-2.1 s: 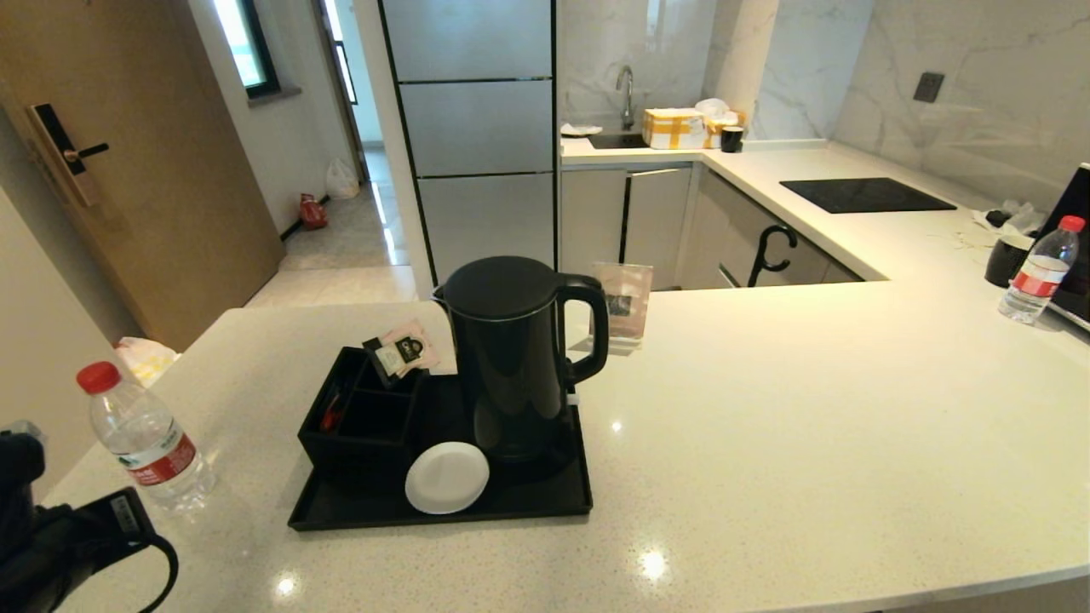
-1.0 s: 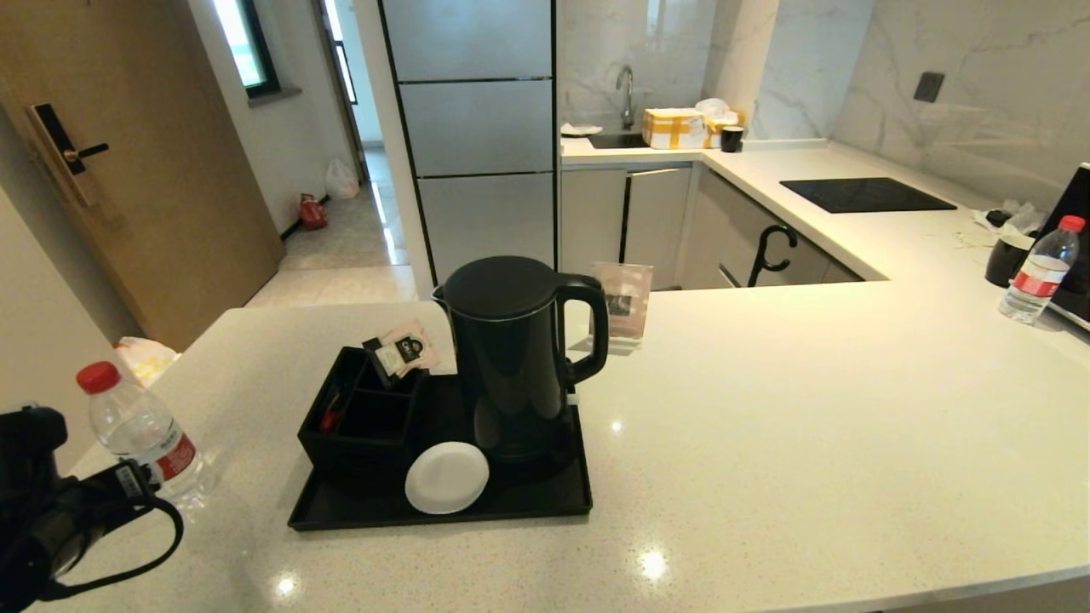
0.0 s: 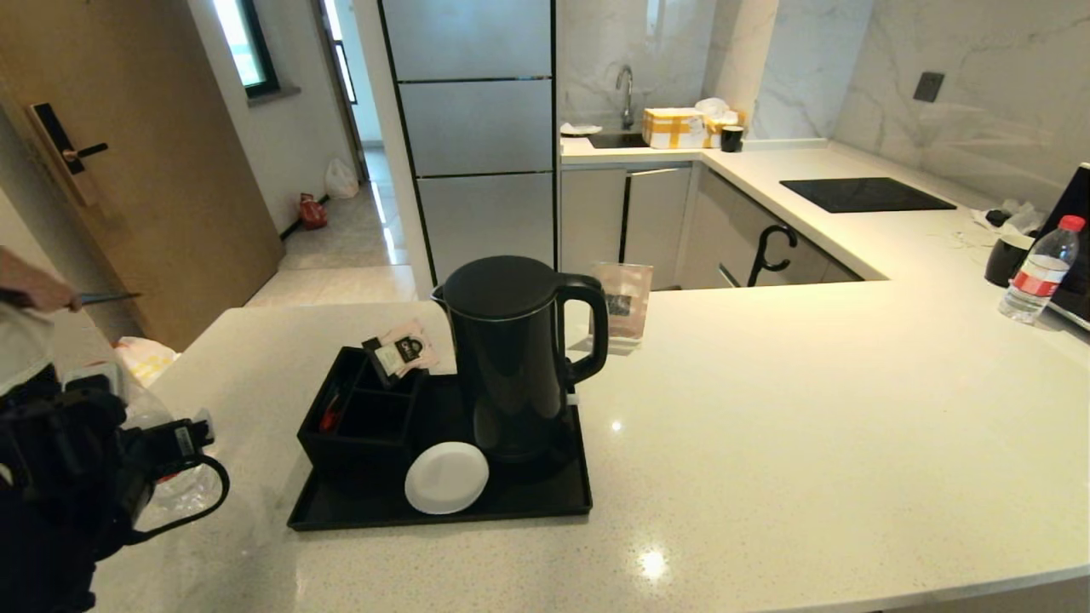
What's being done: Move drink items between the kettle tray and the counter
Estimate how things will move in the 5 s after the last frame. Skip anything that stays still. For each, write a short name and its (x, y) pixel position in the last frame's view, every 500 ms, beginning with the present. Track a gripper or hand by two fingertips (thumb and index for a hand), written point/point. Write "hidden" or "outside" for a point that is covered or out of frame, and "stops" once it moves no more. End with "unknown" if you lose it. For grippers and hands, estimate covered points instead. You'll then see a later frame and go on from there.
clear water bottle with red cap and label: (148, 443) (148, 442) (148, 438) (149, 436) (120, 419) (144, 422) (214, 445) (285, 444) (358, 427) (398, 419) (413, 425)
passerby's hand: (80, 301)/(73, 312) (213, 201)/(205, 208) (293, 158)/(288, 165) (343, 142)/(340, 149) outside outside outside outside outside outside outside
robot's left gripper: (106, 431)/(207, 405) (112, 422)/(212, 398) (101, 411)/(202, 386) (130, 405)/(183, 392) (99, 387)/(154, 374) (120, 323)/(179, 312) (236, 366)/(287, 367) (278, 371)/(327, 373) (383, 366)/(427, 366) (378, 368)/(423, 368) (394, 370)/(439, 370)

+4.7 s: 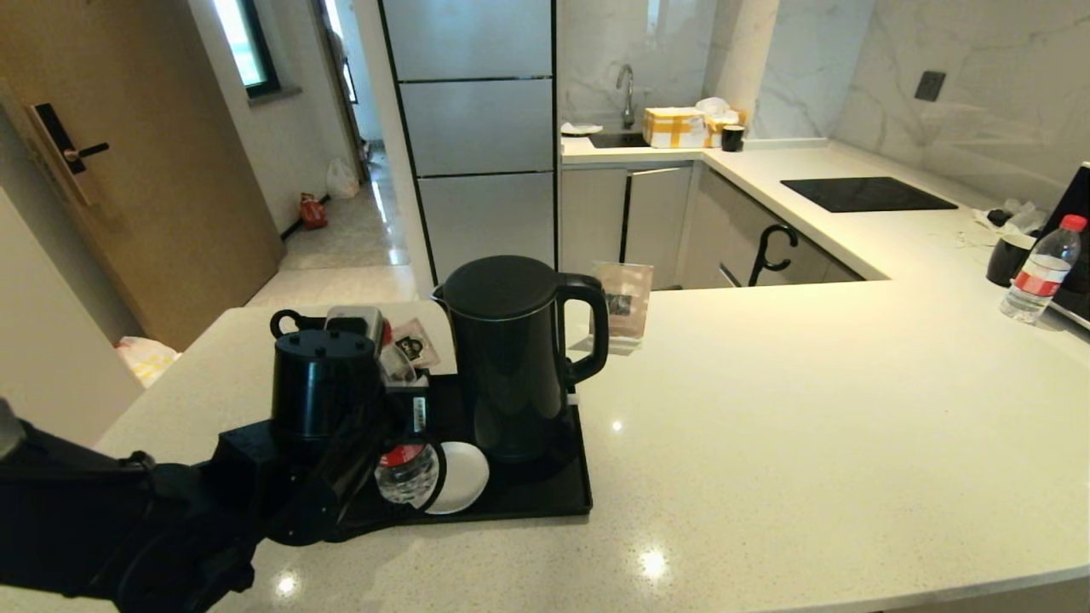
clear water bottle with red cap and label: (399, 421) (420, 428) (430, 434) (433, 437) (434, 437) (437, 436) (440, 435) (444, 433) (445, 432) (439, 432) (428, 431)
robot's left gripper: (379, 371)/(424, 371) (399, 368)/(444, 368) (404, 377)/(449, 376) (407, 389)/(452, 387) (409, 393)/(452, 392) (410, 392)/(454, 391) (414, 382)/(458, 381) (408, 375)/(469, 374) (401, 377)/(477, 376) (393, 381)/(477, 380) (352, 397)/(449, 402)

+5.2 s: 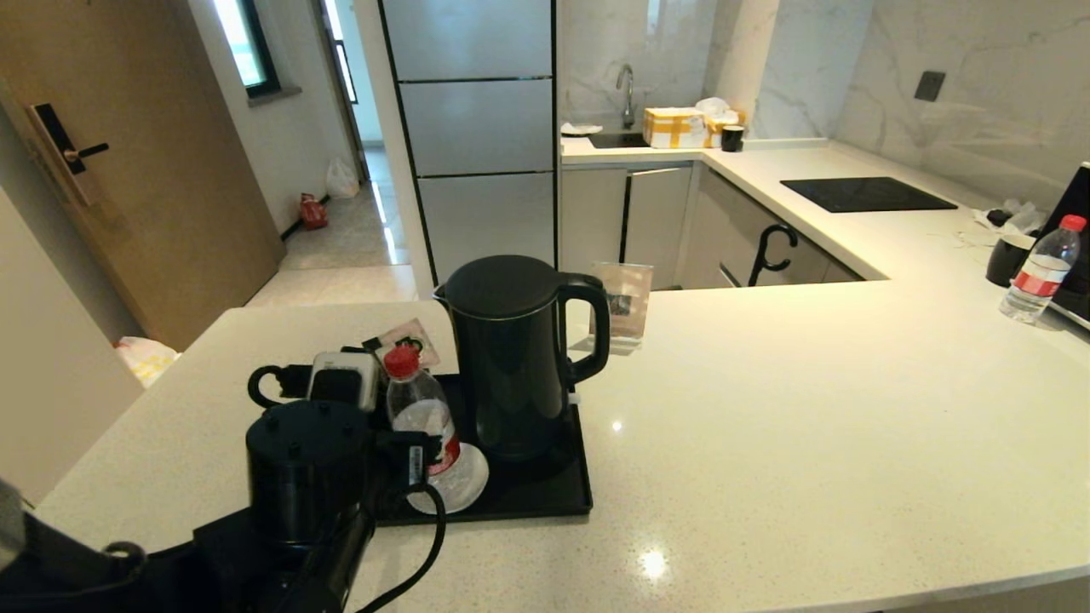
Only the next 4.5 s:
robot's left gripper: (340, 397)/(440, 400) (315, 400)/(421, 408) (261, 394)/(380, 403) (263, 386)/(340, 392) outside outside outside outside outside outside

